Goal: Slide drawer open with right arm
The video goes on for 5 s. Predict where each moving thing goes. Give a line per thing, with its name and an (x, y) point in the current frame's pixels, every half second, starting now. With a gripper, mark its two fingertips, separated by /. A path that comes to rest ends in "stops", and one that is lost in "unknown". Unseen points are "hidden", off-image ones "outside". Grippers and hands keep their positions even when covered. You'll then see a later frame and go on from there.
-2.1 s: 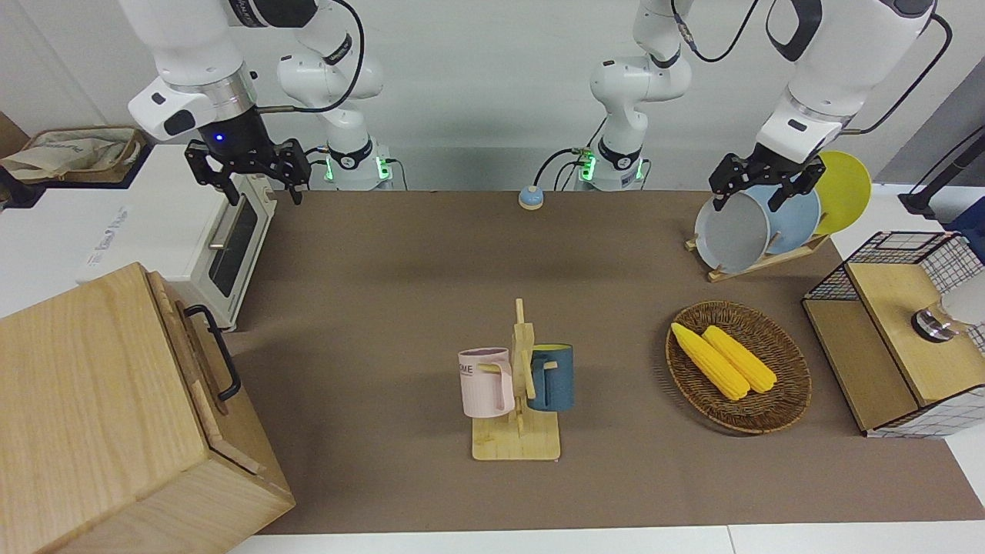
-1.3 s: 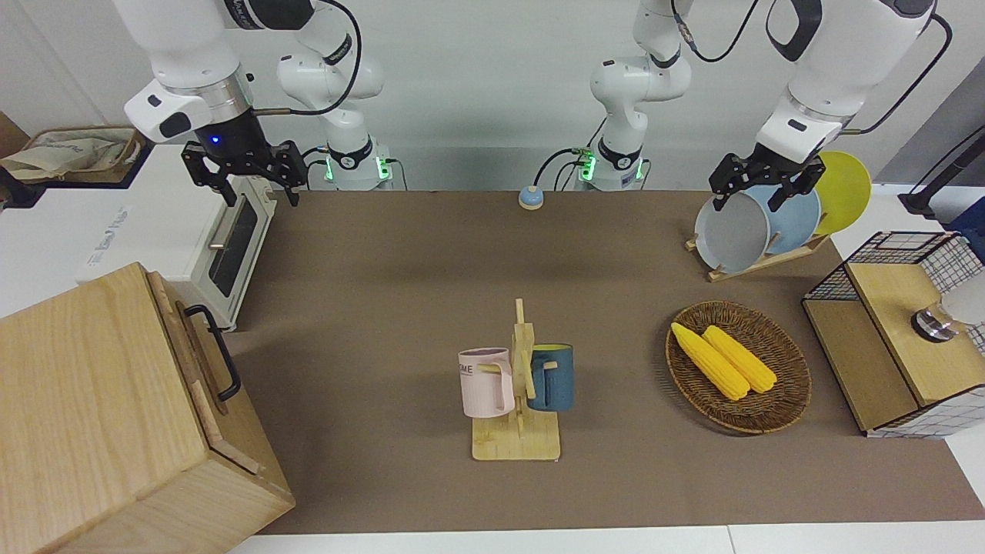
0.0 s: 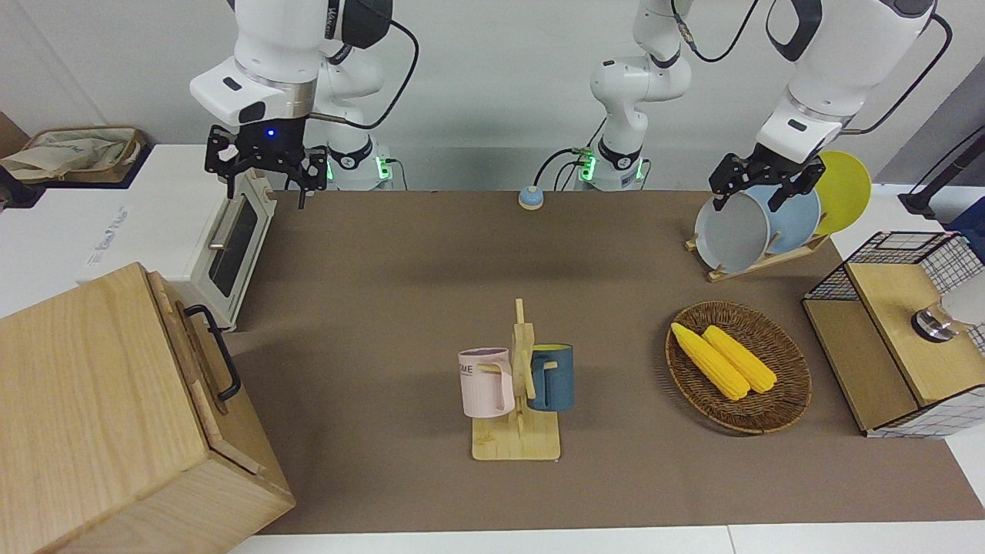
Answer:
wooden drawer with black handle: (126, 411) (126, 411) (126, 411) (126, 411) (126, 411) (126, 411) (126, 411) (126, 411) (127, 410) (127, 410) (150, 399)
robot's right gripper: (234, 195)/(299, 205) (230, 209)/(291, 227) (229, 245)/(284, 264) (237, 281)/(279, 301) (241, 304)/(272, 327) (240, 320)/(266, 345) (215, 331)/(241, 356) (200, 340)/(222, 360) (207, 352)/(212, 357) (209, 352)/(215, 356) (236, 340)/(241, 345)

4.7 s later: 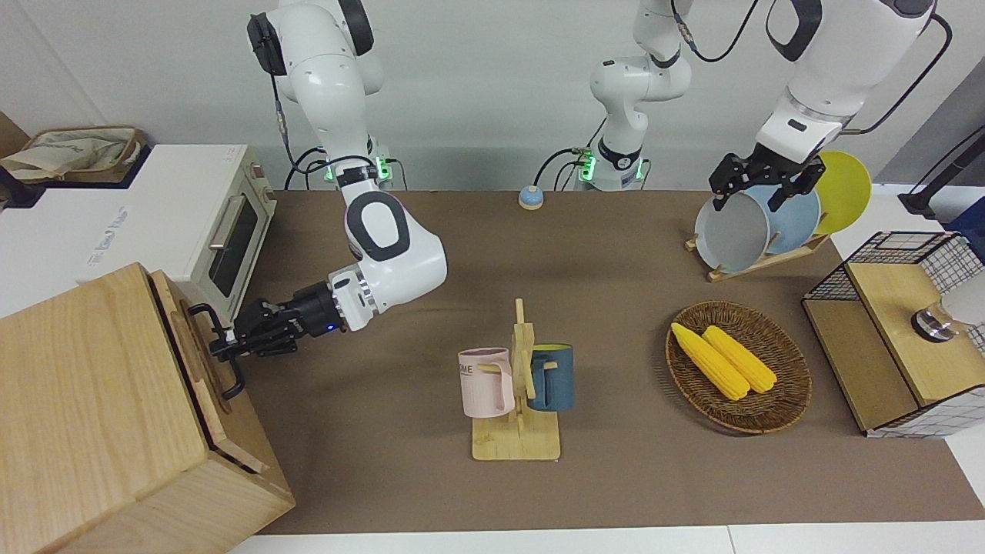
wooden drawer with black handle: (128, 409) (166, 391) (169, 389) (218, 364) (259, 344) (282, 334) stops
small green box: hidden (199, 355) (202, 354) (254, 329) (297, 309) (322, 298) stops
robot's right gripper: (217, 348)/(222, 353) (255, 330)/(259, 335) (293, 312)/(296, 317) (331, 295)/(334, 300) (360, 281)/(363, 287) (376, 274)/(378, 280) (376, 274)/(378, 279) (393, 262)/(401, 286) (394, 259)/(405, 287) (403, 250)/(429, 276) (380, 212)/(430, 233)

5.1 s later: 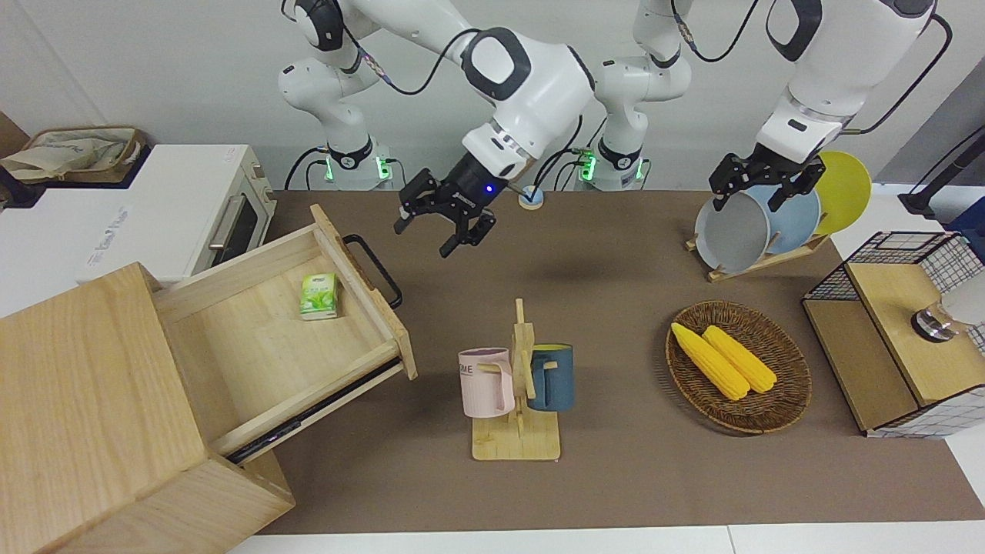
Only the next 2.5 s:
robot's right gripper: (375, 207)/(426, 227) (329, 170)/(389, 184) (245, 168)/(308, 174) (212, 197)/(273, 198) (219, 219)/(277, 219) (220, 235)/(279, 231)

